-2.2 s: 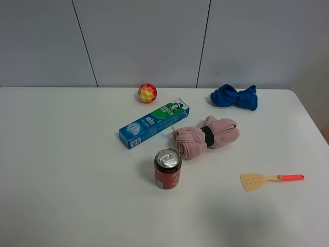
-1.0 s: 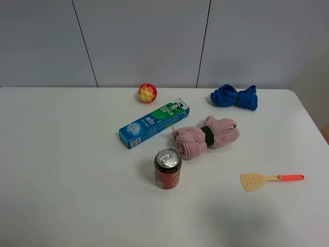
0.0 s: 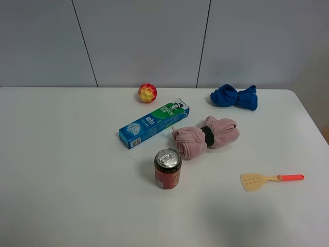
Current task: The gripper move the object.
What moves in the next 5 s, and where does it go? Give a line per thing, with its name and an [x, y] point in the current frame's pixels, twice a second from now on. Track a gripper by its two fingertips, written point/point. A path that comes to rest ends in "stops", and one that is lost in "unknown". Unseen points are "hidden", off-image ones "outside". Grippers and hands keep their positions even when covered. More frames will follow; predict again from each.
pink rolled towel with black band: [206, 137] [206, 137] [206, 137] [206, 137] [206, 137] [206, 137] [206, 137] [206, 137] [208, 113] [199, 79] [156, 50]
black robot gripper: outside [297, 171]/[327, 207] [270, 133]/[302, 168] [239, 107]/[266, 143] [211, 109]/[231, 146] [200, 120]/[219, 154] [199, 122]/[215, 154] [198, 125]/[212, 152] [201, 104]/[209, 120] [194, 71]/[195, 80] [155, 46]/[149, 55]

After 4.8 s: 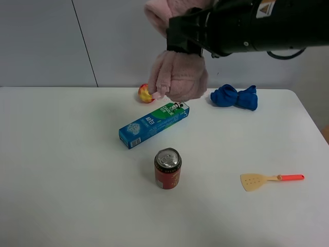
pink rolled towel with black band: [178, 47] [109, 59] [80, 127] [80, 146] [85, 152] [84, 156] [86, 160] [88, 163] stops
black robot gripper: [176, 41]/[171, 50] [110, 59]/[103, 67] [82, 127]/[69, 139] [79, 149]/[68, 163] [83, 153]/[74, 169] [83, 158]/[73, 173] [84, 161]/[73, 177] [86, 164]/[72, 179] [87, 164]/[69, 178] [94, 157]/[64, 176] [98, 140]/[59, 168]

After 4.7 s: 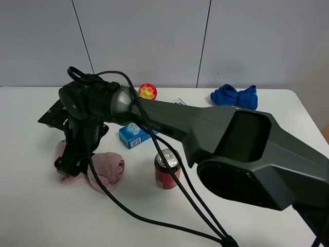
black robot gripper: [100, 152]/[62, 174] [97, 131]/[58, 163] [129, 71]/[89, 86] [159, 53]/[120, 60] [196, 89]/[162, 98] outside outside outside outside outside outside

